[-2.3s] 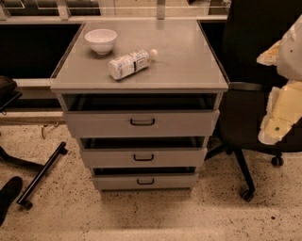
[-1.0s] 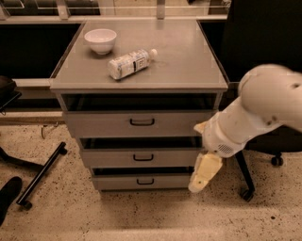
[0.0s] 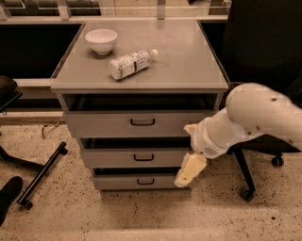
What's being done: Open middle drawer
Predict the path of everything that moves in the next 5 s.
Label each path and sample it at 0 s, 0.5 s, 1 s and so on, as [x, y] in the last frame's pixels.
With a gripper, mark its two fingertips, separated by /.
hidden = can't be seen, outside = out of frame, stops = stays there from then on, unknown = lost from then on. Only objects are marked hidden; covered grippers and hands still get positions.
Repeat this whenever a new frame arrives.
robot gripper: [185, 128]/[179, 184] [168, 142]/[157, 192] [163, 144]/[149, 192] [161, 143]/[145, 189] [154, 148]/[136, 189] [150, 152]/[131, 188] [150, 147]/[130, 184] [155, 139]/[133, 173] [163, 137]/[140, 167] [163, 138]/[141, 164] [163, 138]/[142, 163]

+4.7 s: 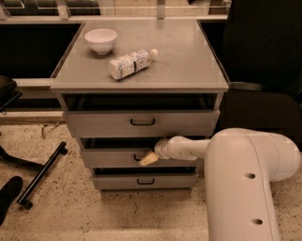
grey drawer with black handle: [143, 151] [143, 151] [143, 153] [143, 154] [143, 155] [143, 156] [143, 158] [143, 160] [143, 160] [143, 162] [143, 166]
robot gripper: [163, 138]/[141, 163] [163, 139]/[142, 164] [164, 144]/[144, 171] [165, 149]/[145, 178] [164, 150]/[144, 178] [164, 151]/[143, 179] [165, 152]/[143, 181] [165, 155]/[143, 185] [165, 156]/[143, 185] [166, 158]/[144, 189] [170, 165]/[146, 197]

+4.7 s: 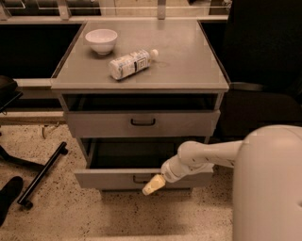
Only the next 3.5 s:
grey drawer with black handle: [143, 163] [143, 167] [143, 172] [143, 175] [143, 175] [143, 176] stops
robot gripper: [168, 161]/[145, 192] [171, 167]/[147, 199] [174, 174]/[148, 207] [177, 179]/[149, 213] [176, 181]/[148, 216] [177, 183]/[149, 218] [180, 185]/[151, 221] [187, 195]/[158, 233]

